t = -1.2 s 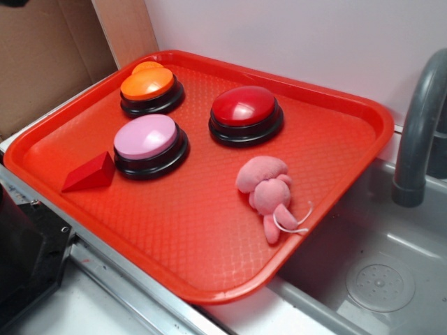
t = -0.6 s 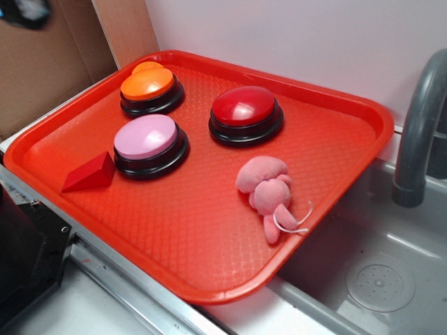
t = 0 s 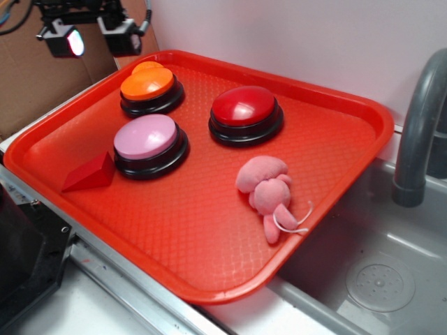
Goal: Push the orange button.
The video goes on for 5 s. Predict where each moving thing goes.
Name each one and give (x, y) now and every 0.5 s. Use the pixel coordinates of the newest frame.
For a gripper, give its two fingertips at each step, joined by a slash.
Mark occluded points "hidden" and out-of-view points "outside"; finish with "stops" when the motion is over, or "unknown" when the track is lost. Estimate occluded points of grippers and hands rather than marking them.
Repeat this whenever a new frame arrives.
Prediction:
robot's right gripper: (83, 60)/(130, 58) (113, 70)/(158, 72) (97, 44)/(143, 44) (110, 72)/(152, 73) (105, 78)/(148, 81) (105, 79)/(148, 81) (115, 75)/(157, 77) (87, 48)/(132, 50) (68, 36)/(114, 35) (67, 33)/(113, 32) (62, 21)/(108, 20)

